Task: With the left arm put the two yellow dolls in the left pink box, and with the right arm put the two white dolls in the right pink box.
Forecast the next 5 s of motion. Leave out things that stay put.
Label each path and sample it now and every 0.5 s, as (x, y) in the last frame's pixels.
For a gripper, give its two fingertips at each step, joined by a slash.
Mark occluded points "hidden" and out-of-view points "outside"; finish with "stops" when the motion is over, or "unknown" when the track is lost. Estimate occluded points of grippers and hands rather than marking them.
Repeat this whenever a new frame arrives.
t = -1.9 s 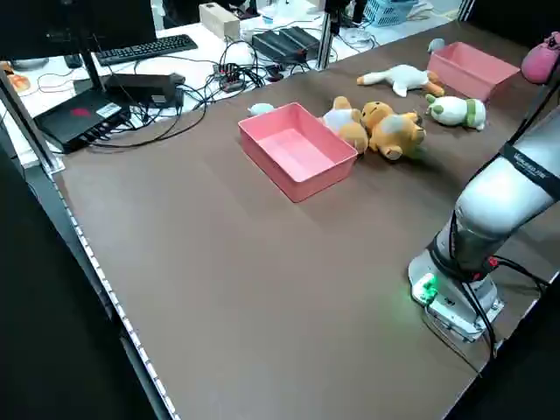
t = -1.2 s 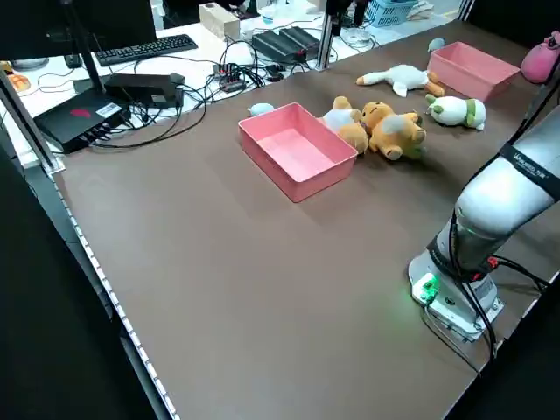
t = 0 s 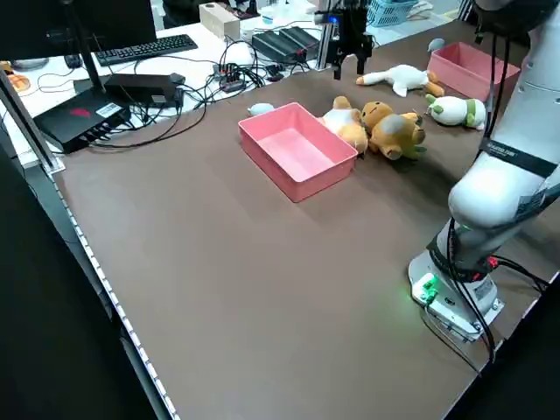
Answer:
yellow and white plush hamster: (345, 126) (345, 126) (345, 125) (345, 121) (345, 117) (331, 121) (302, 133) (286, 141) (284, 143) stops
white and green plush doll: (456, 111) (456, 111) (456, 110) (457, 107) (458, 104) (458, 102) hidden hidden hidden (479, 73) hidden
robot's left gripper: (359, 75)/(338, 80) (384, 92)/(363, 98) (368, 108)/(347, 111) (356, 120)/(341, 122) (348, 117)/(345, 118) (351, 82)/(349, 82) (301, 101)/(299, 102) (292, 132)/(291, 133) (302, 129)/(293, 134) (322, 96)/(303, 103) (376, 86)/(357, 91)
robot's right gripper: (479, 33)/(479, 42) (463, 67)/(467, 78) (457, 90)/(464, 101) (453, 99)/(460, 111) (456, 104)/(458, 108) (470, 65)/(470, 65) (491, 35)/(492, 35) (490, 54)/(491, 54) (489, 67)/(490, 68) (485, 62)/(496, 67) (468, 34)/(480, 41)

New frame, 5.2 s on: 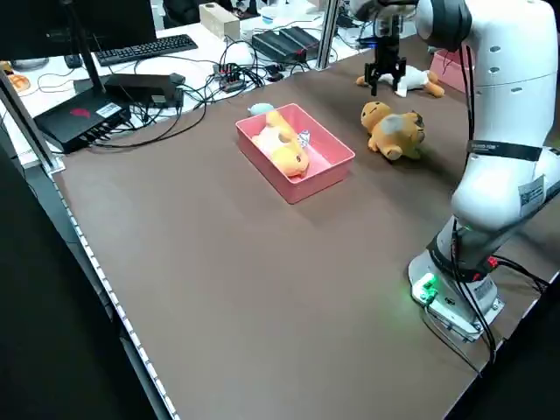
yellow plush tiger: (393, 130) (392, 131) (390, 132) (381, 133) (363, 130) (343, 126) (325, 123) (323, 129) (323, 133) stops
white plush goose: (403, 80) (403, 80) (403, 80) (404, 80) hidden hidden hidden hidden hidden hidden (481, 60)
robot's left gripper: (394, 90)/(375, 95) (393, 102)/(373, 109) (384, 113)/(374, 116) (376, 114)/(373, 115) (378, 95)/(375, 96) (327, 92)/(325, 93) (315, 104)/(313, 104) (311, 118)/(308, 119) (312, 109)/(299, 110) (313, 72)/(294, 72) (328, 36)/(308, 35)
robot's right gripper: (451, 31)/(461, 40) (413, 50)/(420, 60) (406, 64)/(412, 73) (406, 71)/(409, 75) (419, 57)/(420, 59) (473, 31)/(474, 32) (483, 47)/(483, 47) (472, 62)/(473, 63) (472, 44)/(474, 47) (489, 3)/(492, 8) outside

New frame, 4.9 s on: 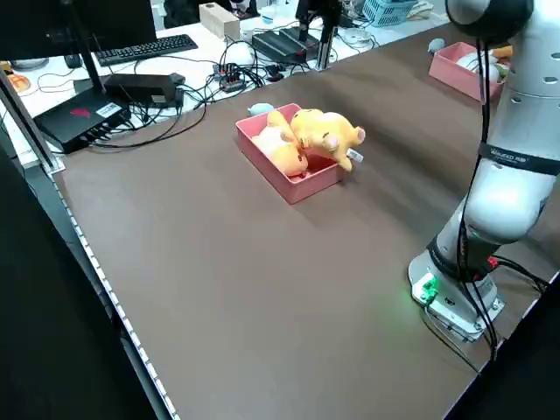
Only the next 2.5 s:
robot's left gripper: (322, 43)/(303, 41) (334, 20)/(316, 24) (343, 24)/(324, 33) (347, 28)/(328, 38) (343, 20)/(323, 30) (336, 14)/(316, 23)

